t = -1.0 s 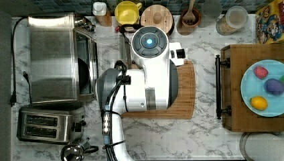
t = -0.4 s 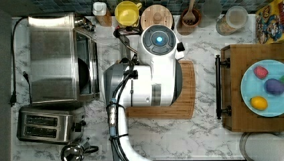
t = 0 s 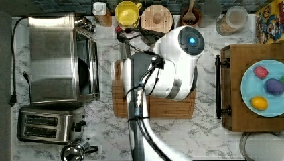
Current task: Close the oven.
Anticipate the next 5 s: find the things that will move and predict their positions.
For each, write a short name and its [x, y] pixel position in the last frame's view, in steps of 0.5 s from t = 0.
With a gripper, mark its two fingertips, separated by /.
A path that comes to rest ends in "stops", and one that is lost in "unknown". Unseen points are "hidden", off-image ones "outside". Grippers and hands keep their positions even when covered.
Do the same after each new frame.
gripper: [148, 62]/[144, 61] [151, 62]/[147, 62] [142, 60]/[139, 60] [144, 57]/[141, 56] [145, 63]/[142, 63] [144, 69]/[141, 69] [140, 69]/[138, 69] [133, 68]/[131, 68] stops

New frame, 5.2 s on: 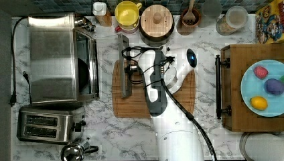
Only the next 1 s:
glass toaster oven door: [112, 66] [106, 66] [90, 64]
gripper: [131, 68]/[128, 68] [121, 65]/[117, 66] [95, 63]/[91, 65]

